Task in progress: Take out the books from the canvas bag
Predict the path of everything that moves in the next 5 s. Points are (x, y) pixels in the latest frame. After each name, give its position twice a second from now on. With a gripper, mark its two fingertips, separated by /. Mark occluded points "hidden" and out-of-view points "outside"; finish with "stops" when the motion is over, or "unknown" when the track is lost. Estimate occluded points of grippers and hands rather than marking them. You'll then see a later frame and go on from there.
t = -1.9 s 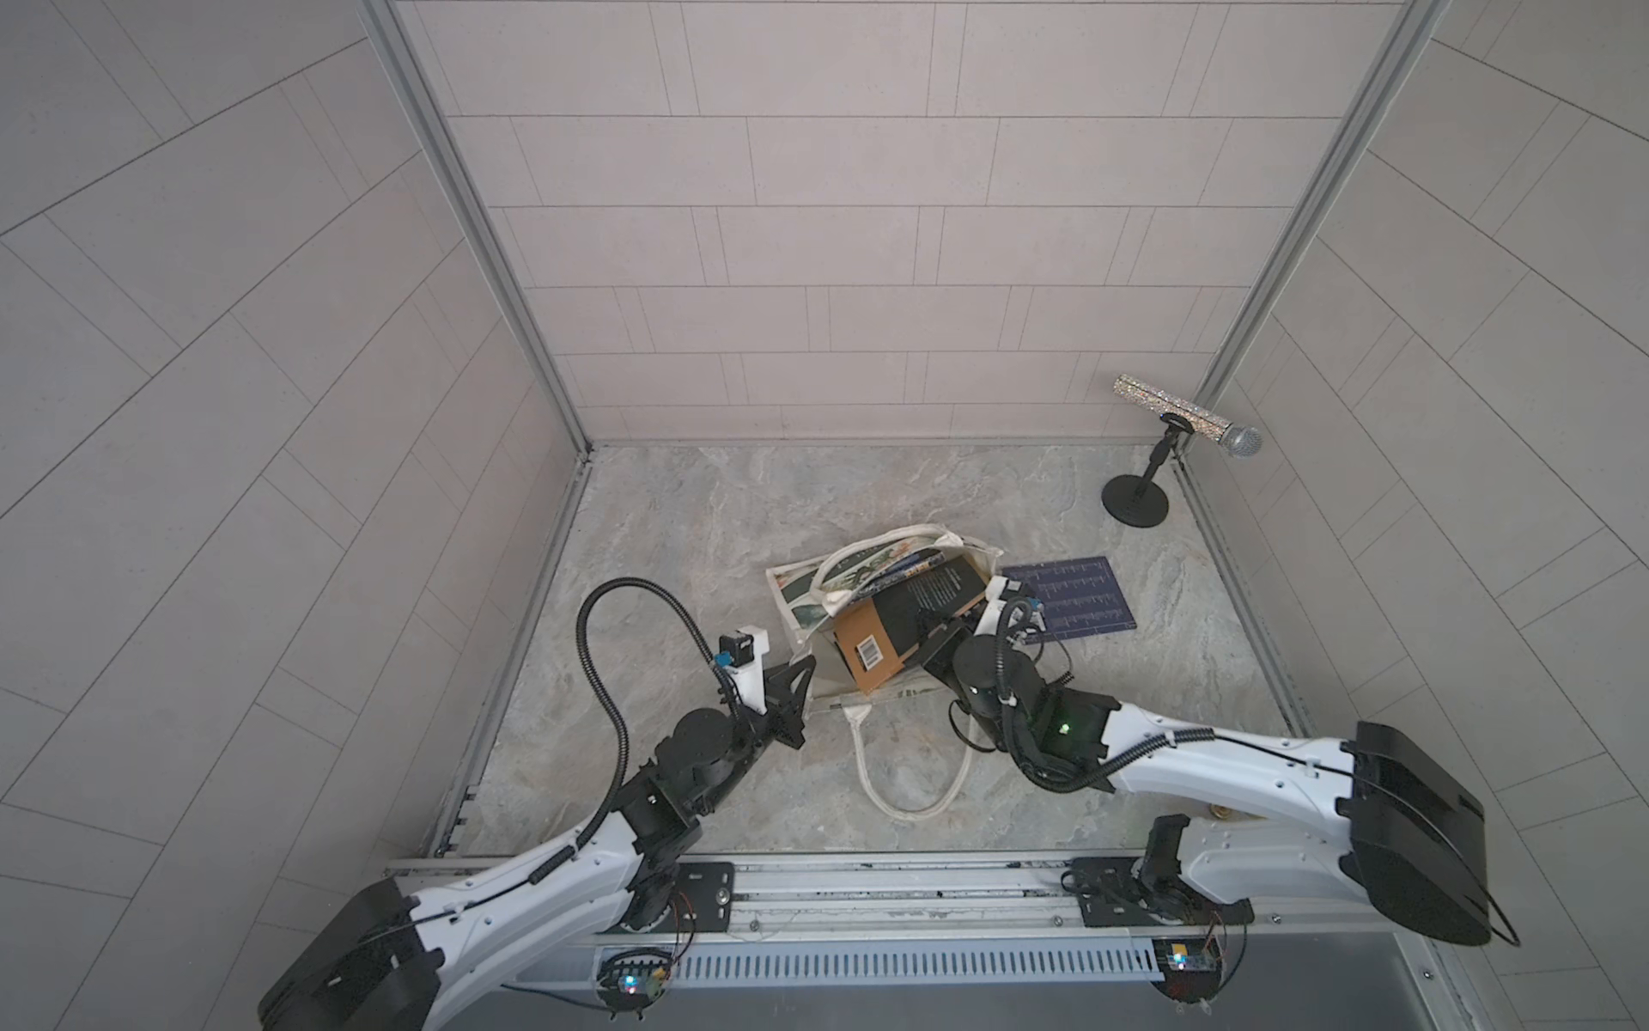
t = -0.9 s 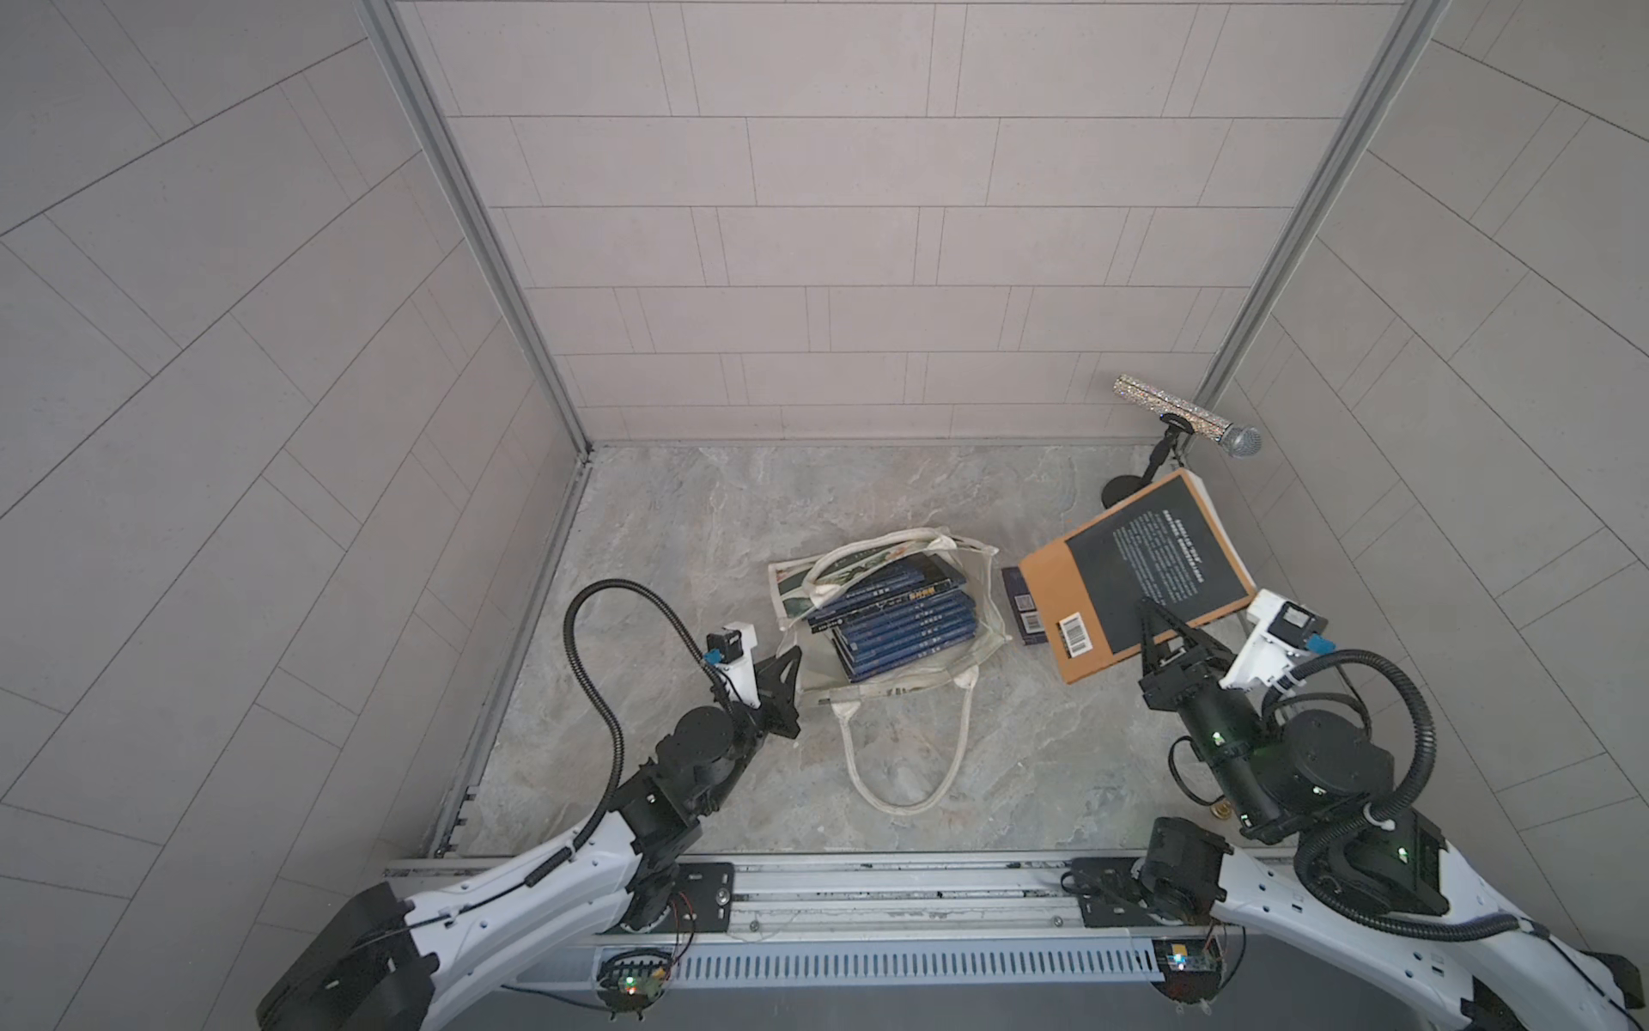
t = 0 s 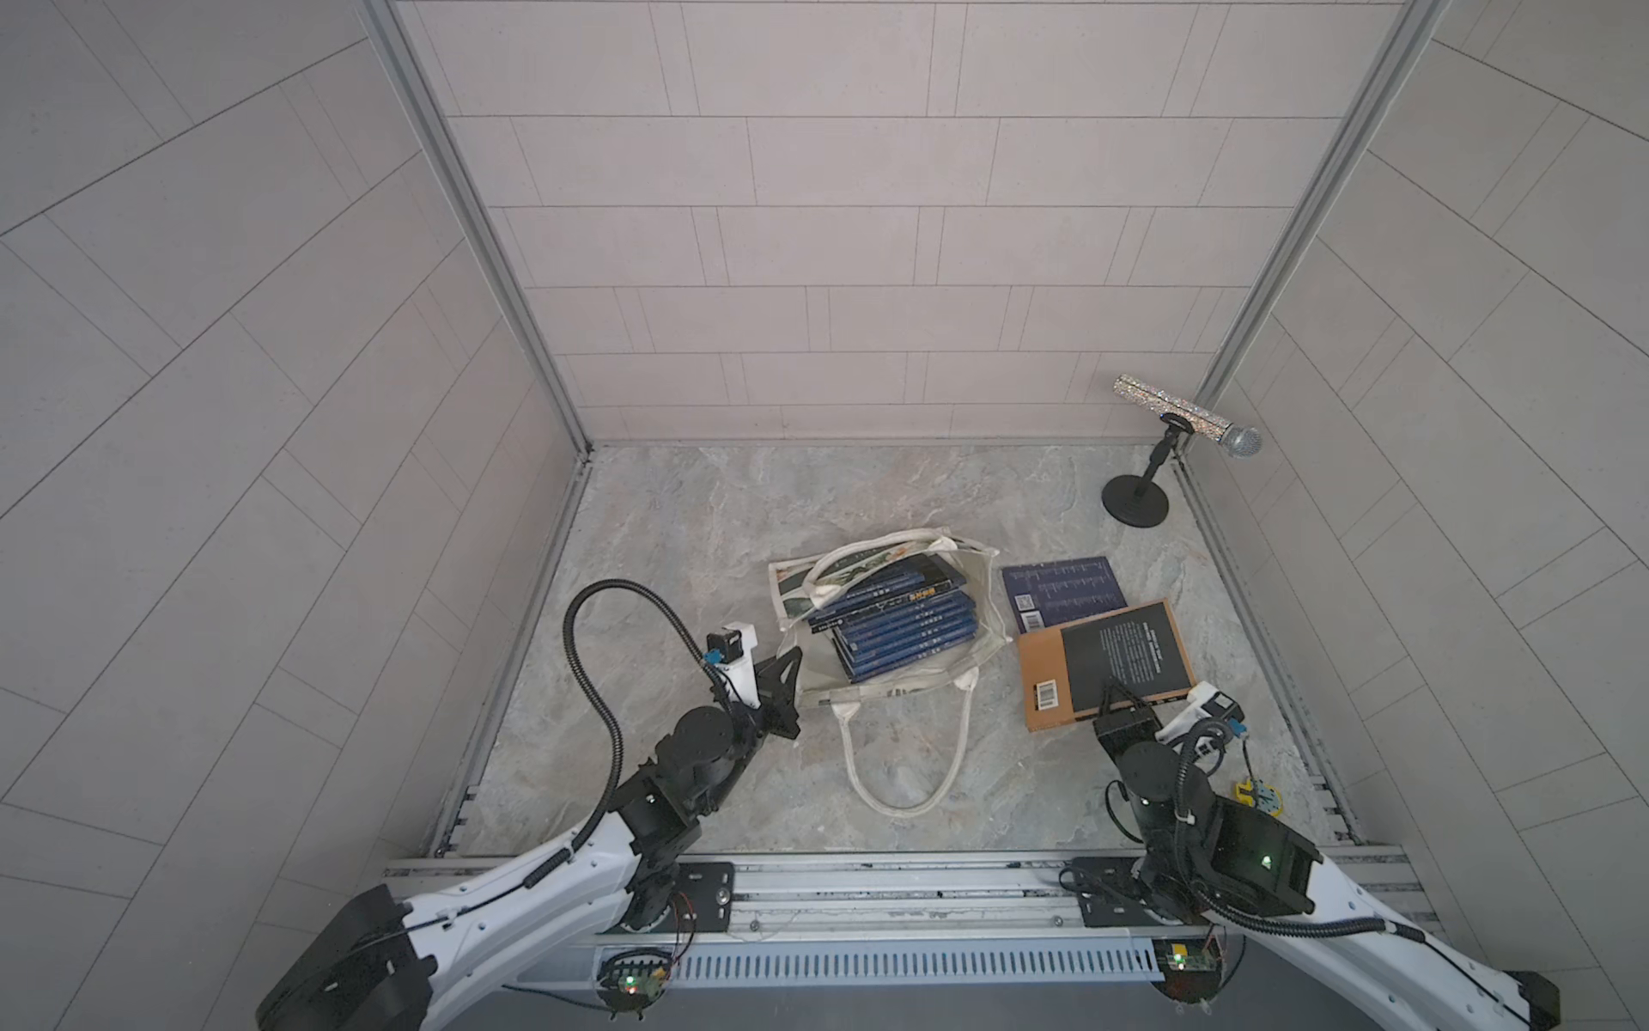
orange and black book: (1105, 665) (1096, 678) (1088, 682) (1077, 674) stops
right gripper: (1108, 680)/(1110, 699) (1103, 690)/(1106, 705) (1099, 691)/(1102, 706) (1094, 674)/(1093, 692) (1092, 644)/(1081, 670) (1114, 619)/(1102, 646) (1031, 621)/(1023, 661) (893, 646)/(896, 692) (837, 631)/(842, 673) (846, 613)/(851, 649) (855, 596)/(860, 624)

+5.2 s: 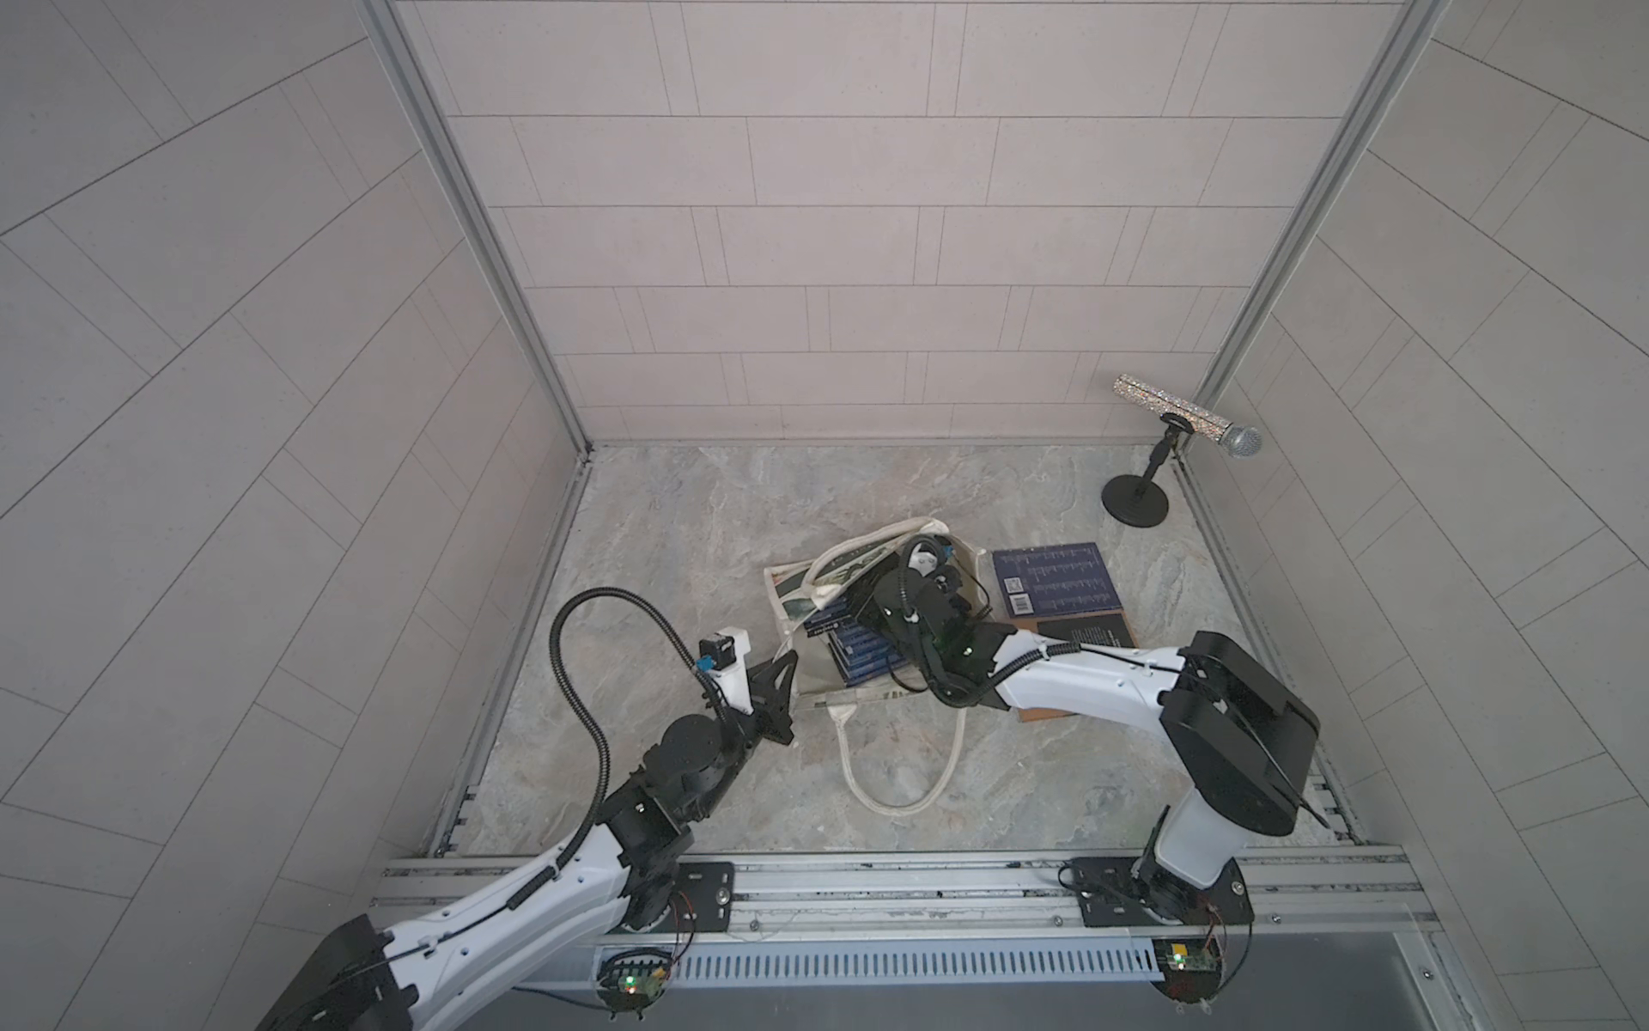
floral canvas tote bag: (876, 613) (859, 599) (858, 598) (857, 599) (854, 600) (846, 598) (869, 616) stops
black book with gold lettering: (884, 598) (862, 581) (861, 580) (859, 581) (857, 582) (853, 580) (871, 598) stops

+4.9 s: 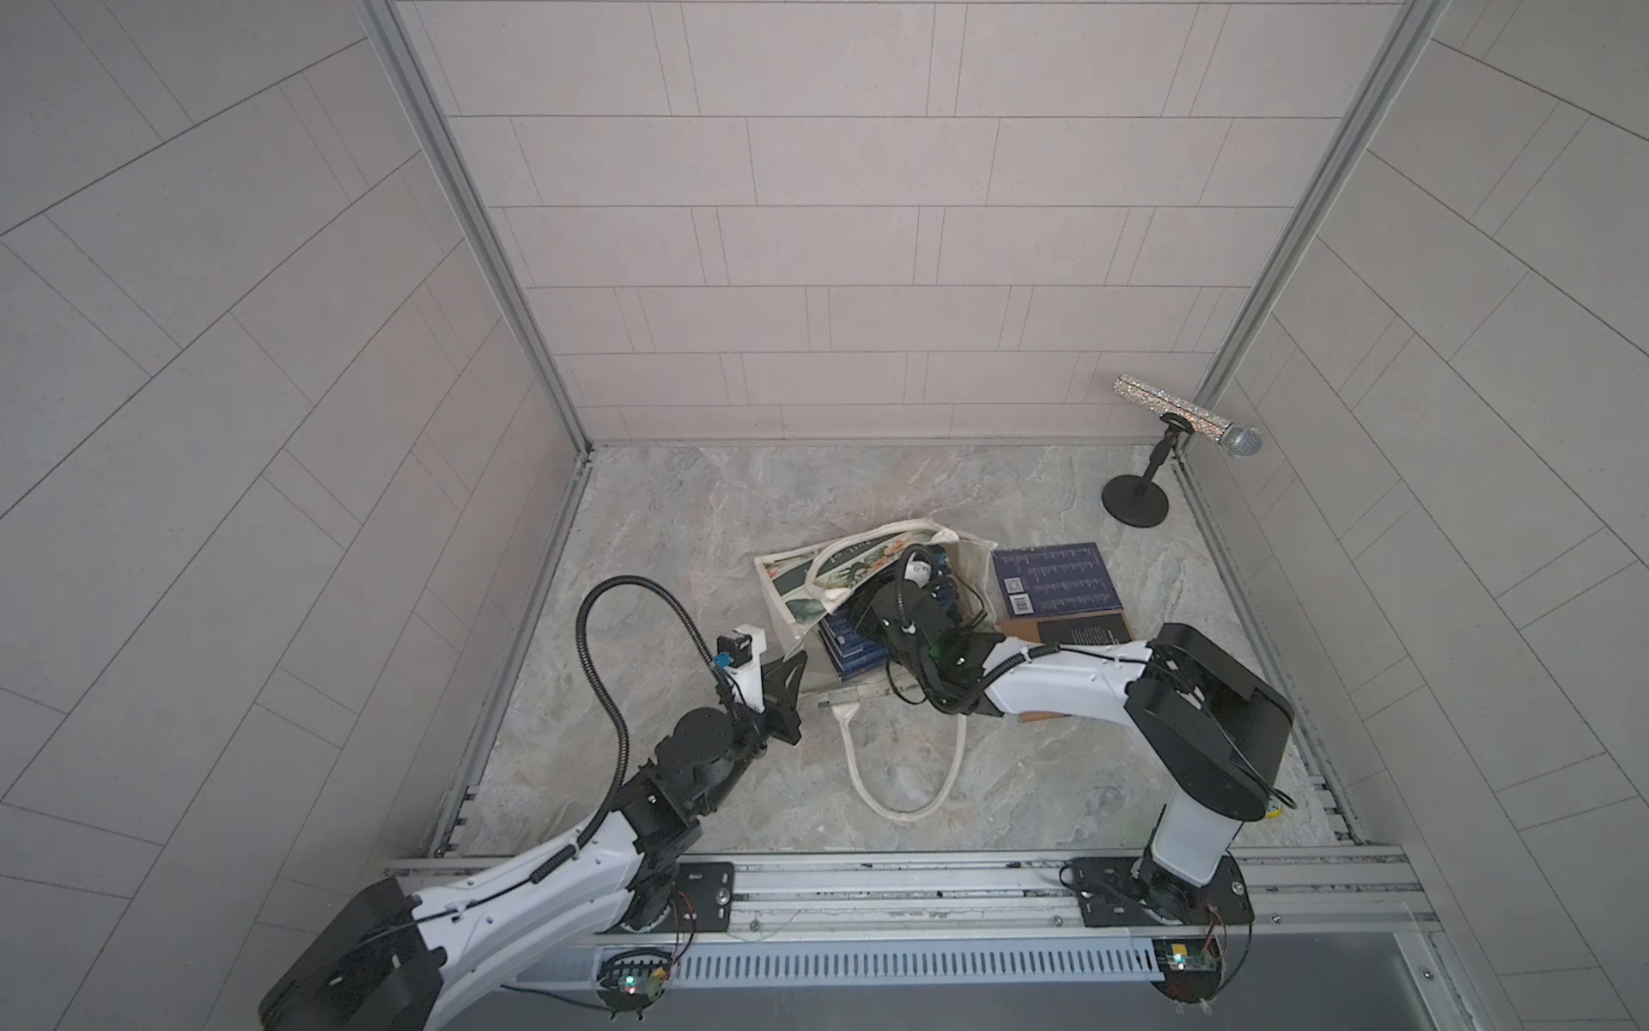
black book with gold lettering: (881, 593) (873, 583) (886, 601) (893, 609) (896, 613) (932, 605) (1014, 582) (1082, 606) (1097, 630) (1085, 648) (1082, 657)
right gripper: (863, 598)/(868, 621) (873, 580)/(876, 595) (899, 603)/(902, 619) (900, 619)/(903, 634) (901, 625)/(904, 641) (944, 620)/(947, 638) (1022, 612)/(1027, 635) (1085, 628)/(1086, 650) (1092, 648)/(1089, 666) (1085, 665)/(1082, 681) (1085, 670)/(1082, 686)

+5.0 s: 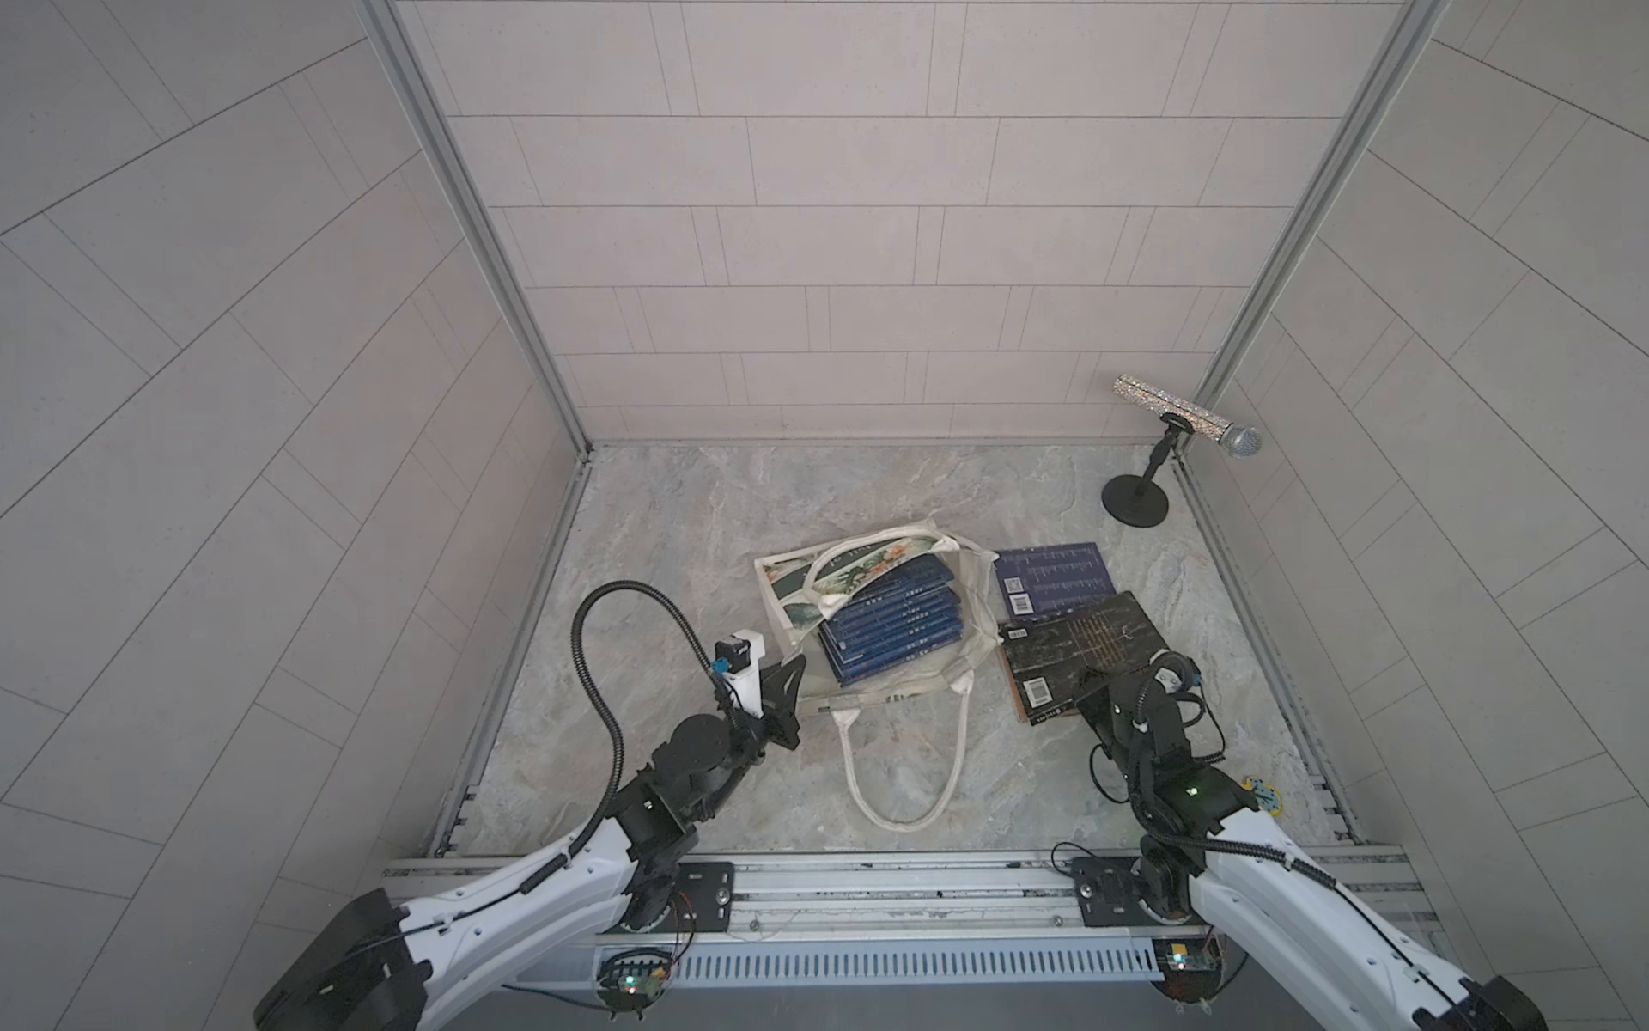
right gripper: (1085, 670)/(1082, 686) (1081, 671)/(1079, 687) (1075, 673)/(1073, 692) (1080, 660)/(1062, 681) (1085, 660)/(1065, 684) (1074, 651)/(1055, 693) (920, 647)/(921, 693) (859, 642)/(864, 684) (853, 608)/(861, 641) (865, 601)/(871, 632) (882, 604)/(885, 637)

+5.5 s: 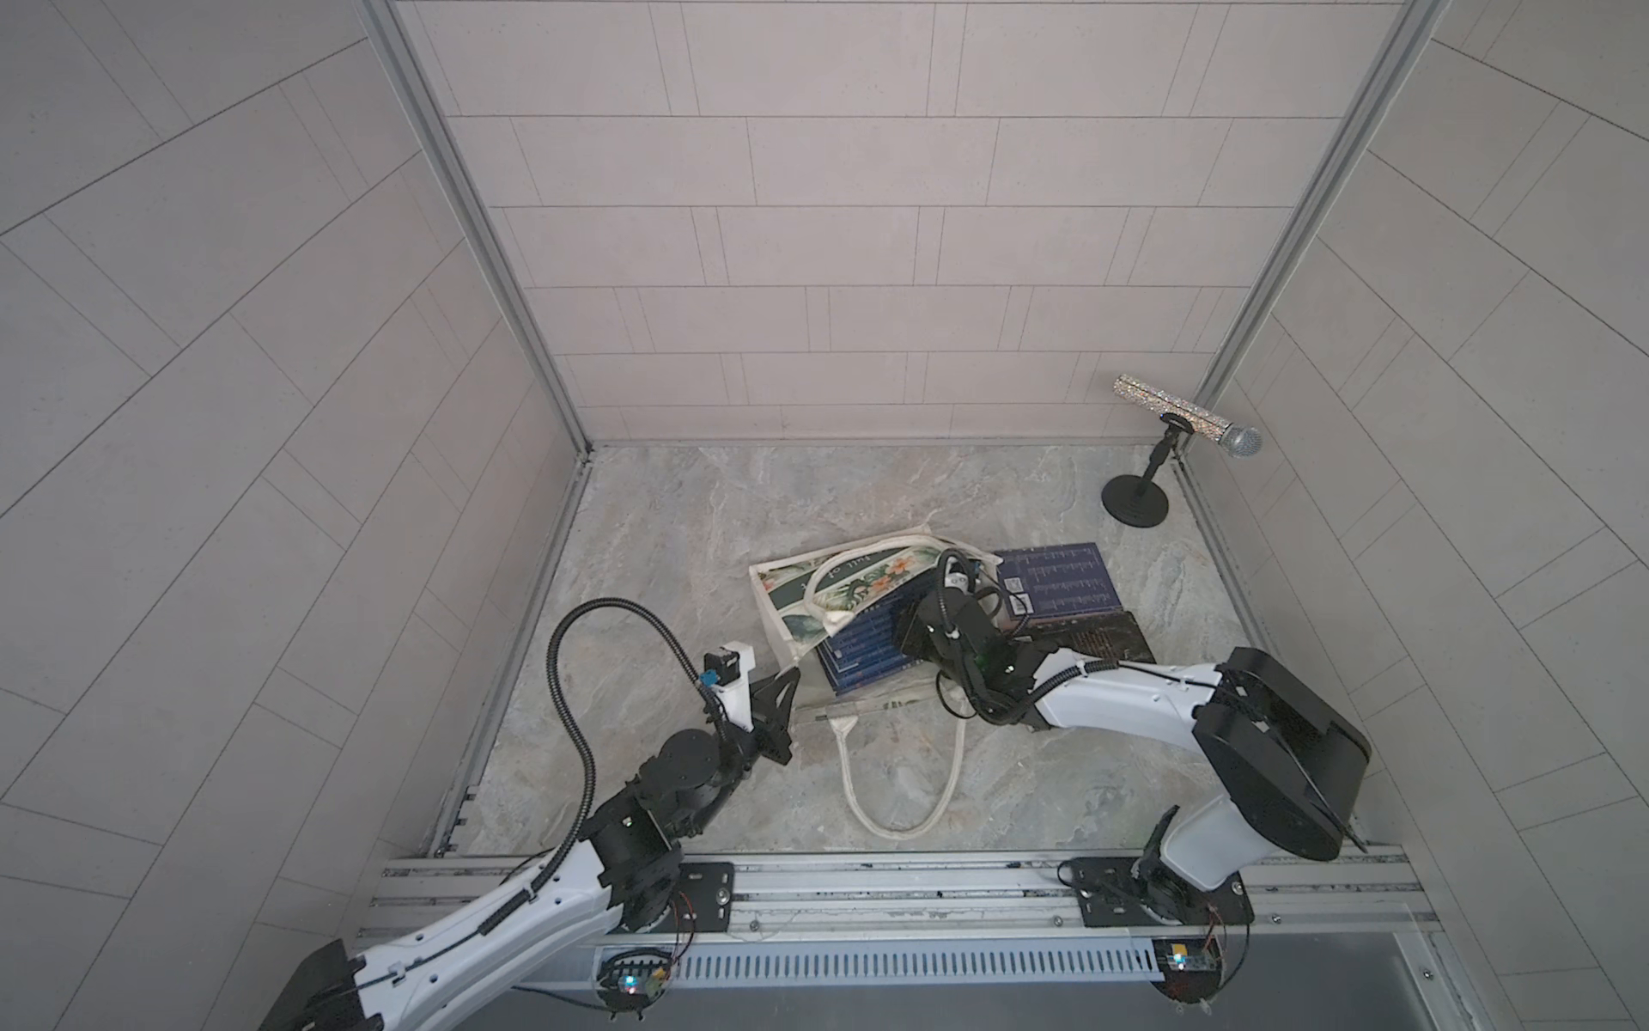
floral canvas tote bag: (871, 619) (866, 616) (858, 611) (850, 606) (842, 601) stops
right gripper: (899, 608)/(899, 642) (873, 593)/(873, 624) (872, 585)/(872, 615) (871, 577)/(871, 606) (863, 570)/(863, 598) (861, 567)/(861, 595) (857, 567)/(859, 595) (863, 567)/(863, 595) (907, 577)/(897, 608) (861, 590)/(861, 621) (866, 588)/(866, 617)

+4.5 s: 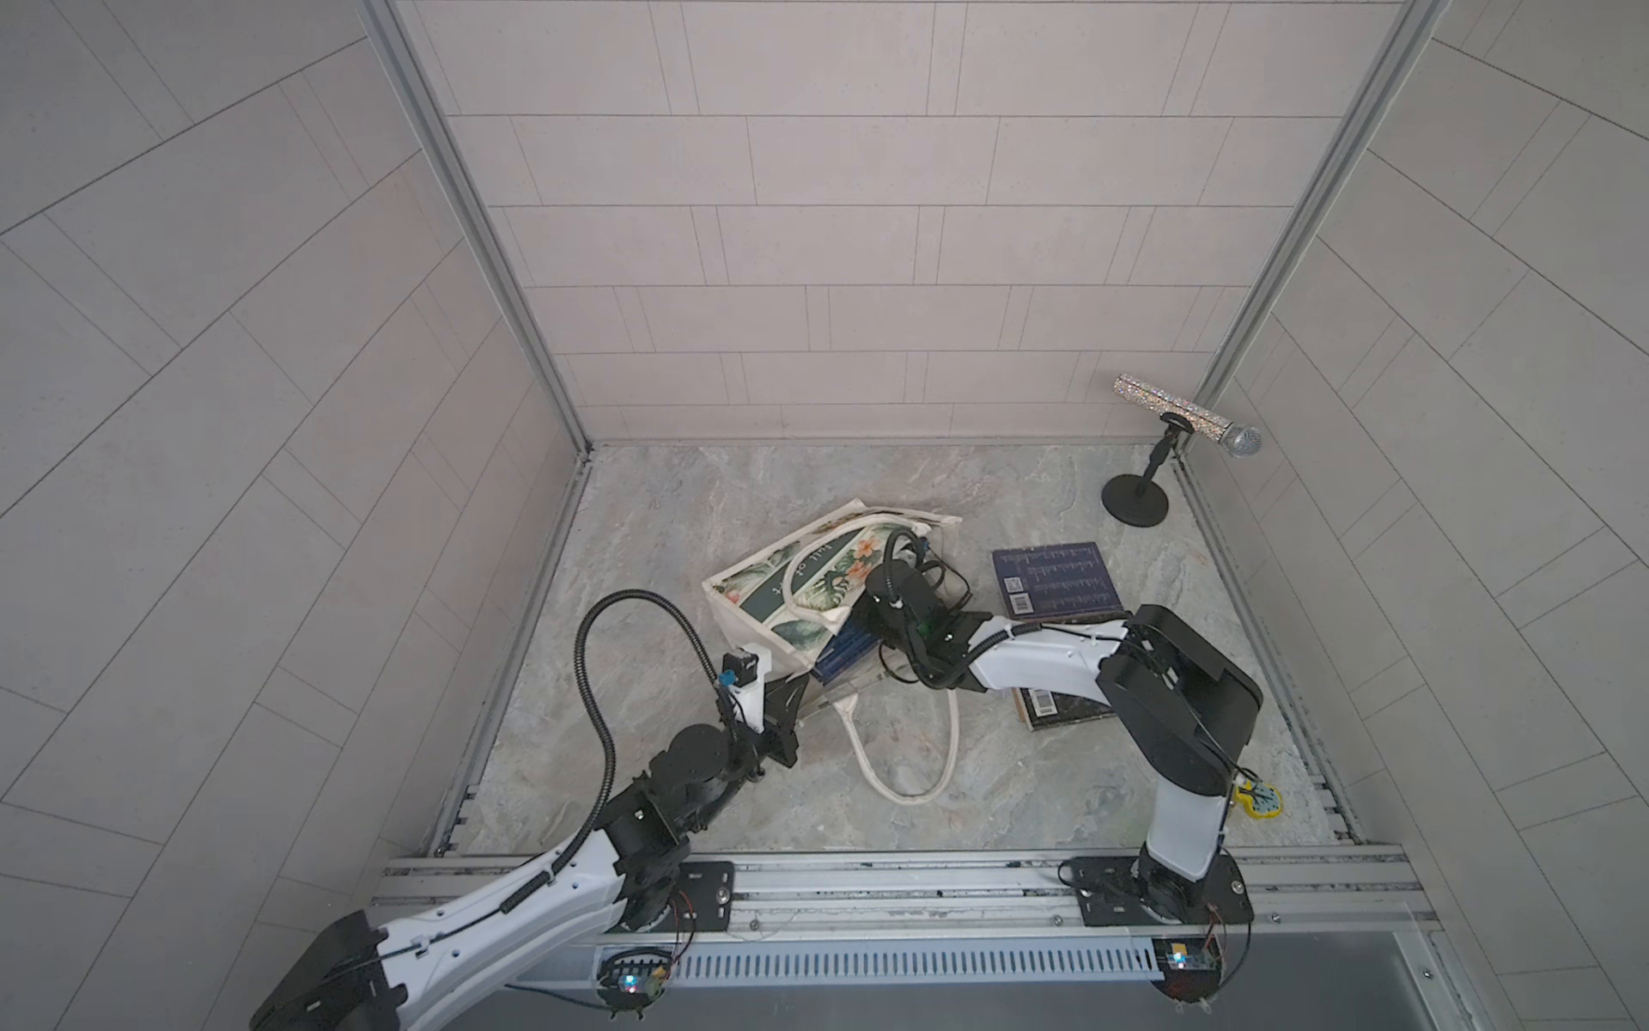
right gripper: (861, 590)/(861, 621) (866, 588)/(866, 617) (890, 589)/(884, 619) (895, 596)/(885, 627) (880, 607)/(870, 637) (868, 621)/(863, 650) (858, 623)/(853, 646) (855, 619)/(852, 637) (865, 619)/(864, 638) (875, 619)/(875, 639) (910, 616)/(910, 647)

